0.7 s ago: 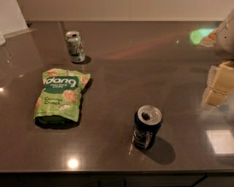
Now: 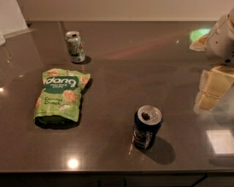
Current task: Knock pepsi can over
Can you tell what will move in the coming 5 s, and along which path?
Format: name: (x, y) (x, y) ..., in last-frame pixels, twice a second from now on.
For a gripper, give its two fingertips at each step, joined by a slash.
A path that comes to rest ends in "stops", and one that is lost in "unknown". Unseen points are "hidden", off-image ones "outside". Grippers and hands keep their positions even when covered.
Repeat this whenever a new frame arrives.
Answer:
blue Pepsi can: (147, 127) (147, 127) (147, 127) (147, 127) (147, 127) (147, 127) (145, 125) (143, 118) (143, 105) (145, 89) (150, 74)
robot gripper: (190, 47)/(197, 112) (179, 60)/(189, 122) (170, 69)/(185, 130) (163, 77)/(183, 138) (152, 83)/(175, 145) (142, 88)/(167, 152) (135, 99)/(153, 148) (131, 105)/(141, 136) (133, 91)/(140, 121) (138, 75)/(141, 103) (144, 61)/(149, 87)

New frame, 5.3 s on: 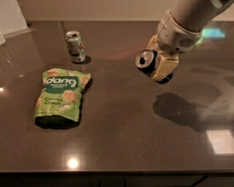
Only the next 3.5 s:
blue Pepsi can: (154, 66) (157, 63) (161, 63) (160, 72) (159, 80) (157, 84) (152, 87) (149, 89)
robot gripper: (147, 54)/(154, 79) (149, 51)/(157, 75) (152, 52)/(162, 76) (150, 61)/(161, 85) (148, 70)/(159, 93) (145, 74)/(157, 97) (141, 71)/(163, 104) (137, 66)/(170, 109)

